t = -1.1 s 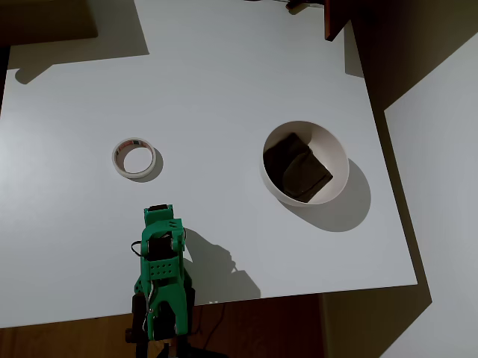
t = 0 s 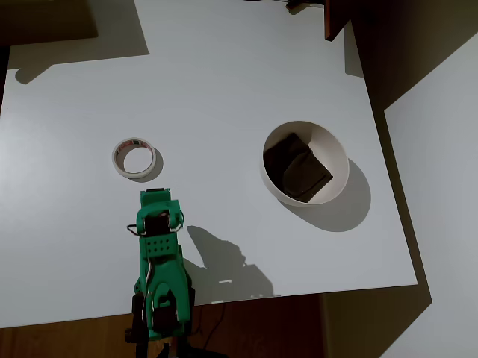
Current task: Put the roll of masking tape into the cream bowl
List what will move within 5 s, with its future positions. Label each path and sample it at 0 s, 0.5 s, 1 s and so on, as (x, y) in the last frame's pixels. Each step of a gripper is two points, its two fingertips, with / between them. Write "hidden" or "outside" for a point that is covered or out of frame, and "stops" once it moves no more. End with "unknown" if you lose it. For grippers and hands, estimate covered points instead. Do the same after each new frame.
roll of masking tape: (134, 158) (134, 158) (134, 158) (134, 158) (135, 156) (135, 149) (135, 143) (148, 140) (190, 142) (255, 142) (296, 147)
gripper: (159, 199)/(159, 199) (147, 189)/(146, 169) (145, 181)/(145, 162) (145, 179)/(145, 162) (146, 181)/(146, 166) (141, 182)/(140, 173) (138, 179)/(138, 177) (144, 154)/(145, 151) (181, 166)/(183, 163) (258, 154)/(261, 151) (304, 153)/(306, 151)

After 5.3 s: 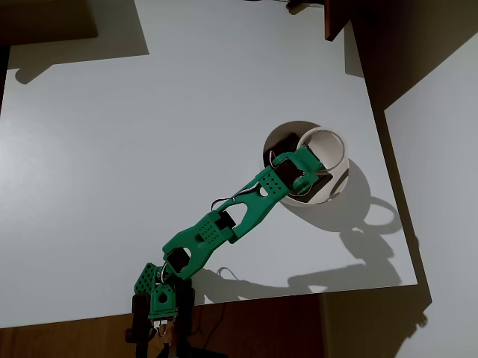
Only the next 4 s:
roll of masking tape: (321, 150) (313, 162) (305, 170) (300, 171) stops
gripper: (308, 163)/(311, 161) (303, 183)/(306, 182) (295, 177)/(299, 174) (306, 173)/(308, 172) (253, 134)/(253, 134) (166, 141)/(166, 141) (160, 171)/(160, 171) (158, 194)/(158, 194) (161, 211)/(161, 211)

